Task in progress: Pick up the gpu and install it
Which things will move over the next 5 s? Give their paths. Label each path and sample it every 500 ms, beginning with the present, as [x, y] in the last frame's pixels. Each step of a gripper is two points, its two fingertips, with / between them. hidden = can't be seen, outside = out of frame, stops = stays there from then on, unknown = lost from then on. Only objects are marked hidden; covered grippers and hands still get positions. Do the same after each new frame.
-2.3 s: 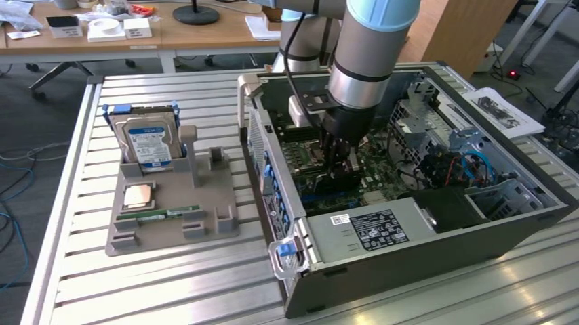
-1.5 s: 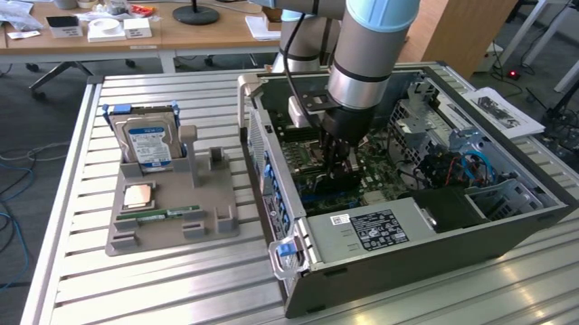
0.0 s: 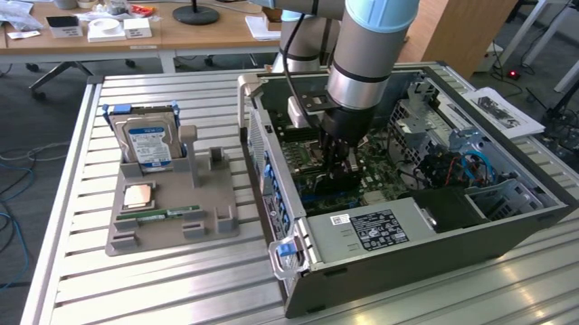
gripper: [325, 176]/[329, 182] [325, 176]/[329, 183] [325, 176]/[328, 183] [325, 176]/[328, 183] [325, 176]/[328, 183] [324, 175]/[328, 184] [322, 169]/[331, 188] [321, 164]/[333, 191] [321, 162]/[334, 191] [322, 157]/[336, 186] [324, 149]/[339, 178]

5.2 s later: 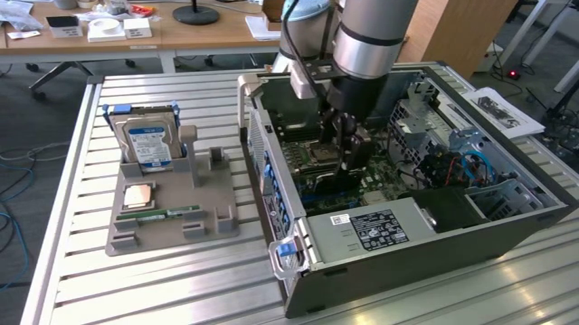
gripper: [325, 145]/[340, 175] [328, 135]/[343, 165] [330, 126]/[346, 156] [333, 118]/[349, 148] [333, 117]/[350, 147] [333, 117]/[350, 147] [333, 117]/[350, 147] [334, 121]/[348, 145] [336, 125]/[345, 143] [338, 131]/[342, 138] [340, 134]/[340, 135]

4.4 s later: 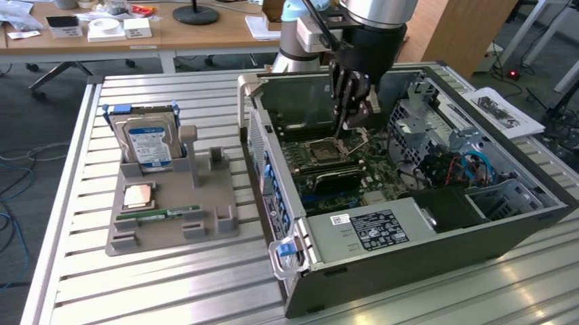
gripper: [337, 130]/[343, 139] [340, 134]/[340, 135] [340, 134]/[340, 135] [340, 134]/[340, 135] [340, 134]/[340, 135] [339, 137]/[339, 137] [338, 141]/[338, 141] stops

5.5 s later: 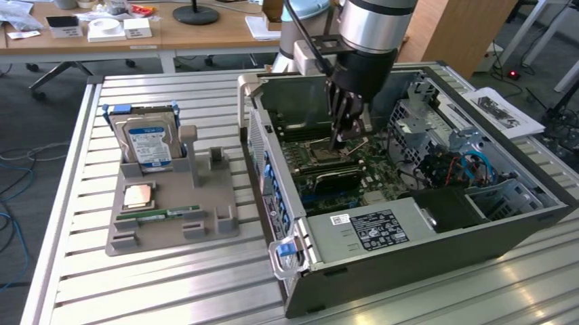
gripper: [336, 147]/[336, 147] [336, 148]/[336, 149] [336, 148]/[336, 149] [335, 151]/[335, 151] [334, 154]/[334, 154] [333, 157]/[333, 158] [332, 161]/[332, 161] stops

